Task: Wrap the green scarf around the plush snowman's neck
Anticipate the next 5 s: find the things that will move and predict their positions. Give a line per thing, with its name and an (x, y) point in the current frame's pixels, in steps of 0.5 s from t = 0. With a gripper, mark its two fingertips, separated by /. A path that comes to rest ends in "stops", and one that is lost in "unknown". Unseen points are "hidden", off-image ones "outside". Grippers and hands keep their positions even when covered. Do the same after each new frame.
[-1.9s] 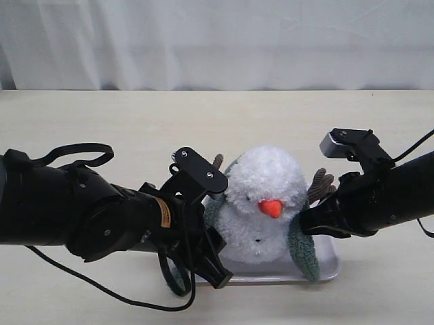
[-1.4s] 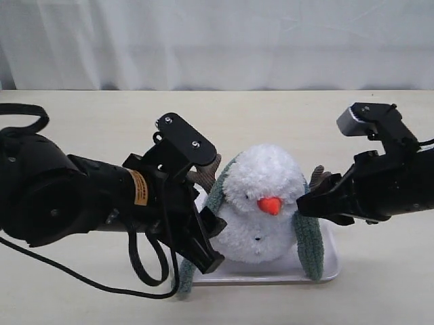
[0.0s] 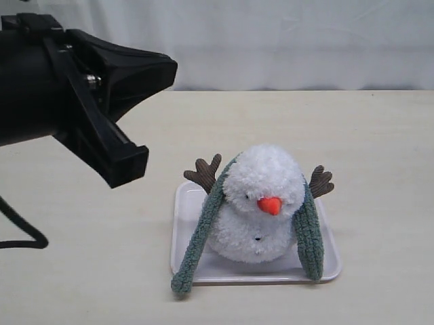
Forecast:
robot's left gripper: (166, 67)/(166, 67) (80, 64)/(80, 64) outside outside outside outside outside outside outside outside outside

